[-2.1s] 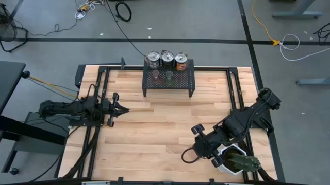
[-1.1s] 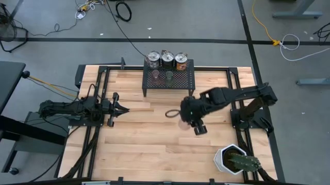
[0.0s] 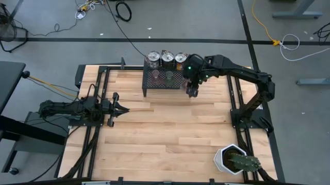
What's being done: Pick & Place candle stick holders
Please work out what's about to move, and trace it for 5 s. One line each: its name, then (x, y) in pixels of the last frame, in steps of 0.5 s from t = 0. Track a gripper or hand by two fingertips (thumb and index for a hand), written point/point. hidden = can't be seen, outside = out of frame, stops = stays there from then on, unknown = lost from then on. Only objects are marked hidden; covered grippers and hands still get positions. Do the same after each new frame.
pink glass candle holder: (185, 86) (186, 82) (186, 79) (184, 80) (182, 79) (182, 78) stops
robot's right gripper: (187, 87)/(189, 81) (190, 81)/(191, 76) (189, 77)/(190, 72) (185, 81)/(186, 75) (183, 80)/(184, 75) (183, 78)/(184, 73) (182, 79)/(184, 74) (182, 79)/(184, 73) (182, 79)/(183, 72) (181, 79)/(183, 71) (183, 78)/(185, 69)

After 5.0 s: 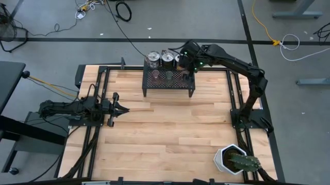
robot's right gripper: (182, 79)/(185, 69) (187, 77)/(190, 68) (193, 84)/(194, 79) (190, 83)/(190, 82) (189, 84)/(189, 84) (185, 83)/(185, 83) (189, 79)/(189, 79) (185, 77)/(185, 77) (185, 78)/(185, 78) (187, 79)/(187, 79) (190, 77)/(190, 77)

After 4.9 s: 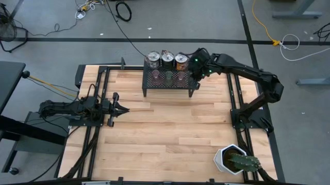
robot's right gripper: (190, 77)/(190, 77) (189, 77)/(189, 77) (186, 85)/(186, 85) (193, 75)/(193, 75) (190, 62)/(190, 62) (187, 64)/(187, 64) (187, 61)/(187, 61) (188, 64)/(188, 64) (181, 78)/(181, 78) (177, 90)/(177, 90) (177, 108)/(177, 108)

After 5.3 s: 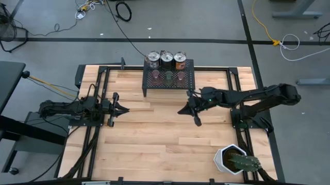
robot's right gripper: (178, 113)/(178, 113) (190, 110)/(189, 109) (198, 108)/(198, 108) (200, 111)/(200, 111) (203, 112)/(203, 112) (205, 112)/(205, 112) (207, 111)/(207, 111) stops

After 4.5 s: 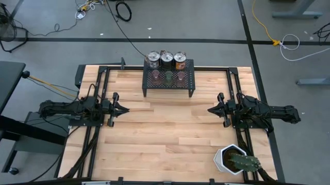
human hand: outside outside outside outside outside (325, 38)/(320, 45) (328, 91)/(324, 97) outside outside outside outside
robot's left gripper: (129, 110)/(129, 111) (129, 110)/(129, 111) (129, 110)/(129, 111) (127, 108)/(127, 108) (125, 95)/(125, 95) (133, 88)/(133, 88) (137, 70)/(137, 70) (141, 69)/(141, 69) (140, 61)/(140, 61) (140, 57)/(141, 57) (144, 56)/(144, 57)

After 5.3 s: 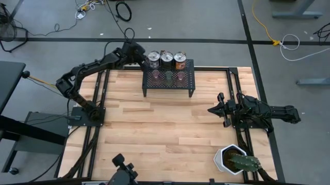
robot's left gripper: (146, 56)/(146, 57) (148, 56)/(148, 56) (149, 56)/(149, 56) (149, 56)/(149, 56) (146, 58)/(147, 58) (143, 60)/(143, 60) (144, 70)/(144, 70) (147, 82)/(147, 82) (146, 69)/(146, 69) (149, 65)/(149, 65) (153, 65)/(153, 65)

